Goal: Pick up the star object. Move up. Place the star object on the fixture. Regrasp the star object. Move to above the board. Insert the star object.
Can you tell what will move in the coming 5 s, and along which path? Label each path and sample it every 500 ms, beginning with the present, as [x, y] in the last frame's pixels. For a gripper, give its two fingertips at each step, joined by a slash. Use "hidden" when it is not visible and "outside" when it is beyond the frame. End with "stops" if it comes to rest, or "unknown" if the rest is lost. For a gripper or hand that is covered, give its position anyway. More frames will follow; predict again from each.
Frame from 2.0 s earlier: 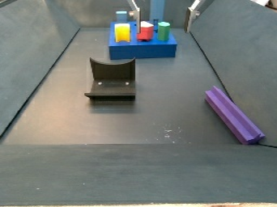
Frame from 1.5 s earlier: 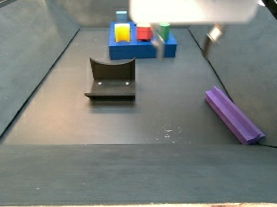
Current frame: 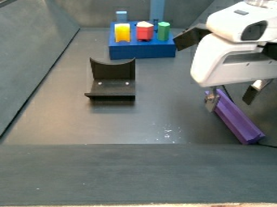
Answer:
gripper: [212, 108]/[244, 103] [204, 108]/[236, 103] [207, 107]/[238, 102] [226, 108]/[256, 101] [221, 111]/[252, 103] [215, 113]/[246, 105] [211, 109]/[241, 102] [202, 99]/[230, 92] [210, 105]/[237, 96] [211, 106]/[237, 97] [206, 105]/[233, 96]

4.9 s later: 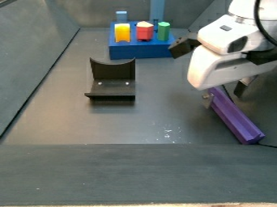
purple star-shaped peg: [234, 115] [232, 116] [226, 117] [226, 117] [228, 117] [228, 115] [227, 112] [228, 108] [229, 104] [230, 101] [231, 97]
gripper: [208, 105]/[235, 96] [195, 108]/[223, 99] [184, 113]/[212, 105] [191, 115]/[215, 104] [203, 115]/[224, 103] [208, 111]/[218, 106] [205, 110]/[215, 105] [205, 105]/[215, 100] [207, 99]/[217, 94] [208, 96]/[218, 91] [208, 92]/[218, 88]

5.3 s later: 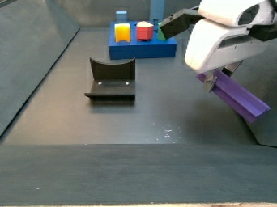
purple star-shaped peg: [232, 93] [234, 90] [236, 88] [236, 87] [233, 85] [214, 69] [185, 45] [168, 31] [155, 24] [144, 24] [134, 25]
gripper: [209, 89]/[219, 85] [210, 85]/[220, 80] [210, 83]/[221, 79] [211, 83]/[221, 78] [211, 83]/[221, 78] [192, 66]/[205, 64] [167, 40]/[183, 40] [154, 26]/[170, 27] [145, 18]/[160, 20] [133, 15]/[149, 16] [125, 13]/[140, 13]

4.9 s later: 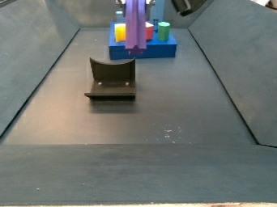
purple star-shaped peg: [136, 25] [127, 25] [119, 27] [114, 38] [113, 56] [112, 64] stops
gripper: [126, 13]/[141, 14] [119, 12]/[134, 11] [110, 11]/[126, 10] [107, 24]/[122, 24] [107, 44]/[121, 44] [99, 49]/[129, 49] [95, 28]/[128, 28] [91, 6]/[126, 6] outside outside outside

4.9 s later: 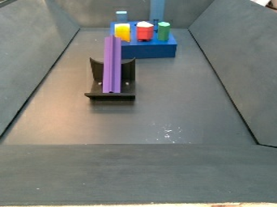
purple star-shaped peg: [112, 64] [112, 64] [112, 64] [112, 64] [112, 64] [112, 64] [112, 64] [112, 64] [112, 53] [111, 32] [109, 12]
gripper: outside outside outside outside outside [93, 17]/[128, 14] [95, 38]/[128, 35] [98, 52]/[128, 50] [105, 42]/[119, 40] [103, 21]/[118, 19] outside

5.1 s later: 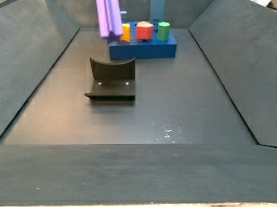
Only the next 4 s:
purple star-shaped peg: [109, 8] [123, 0] hidden hidden hidden hidden [157, 6] [158, 8] [161, 10]

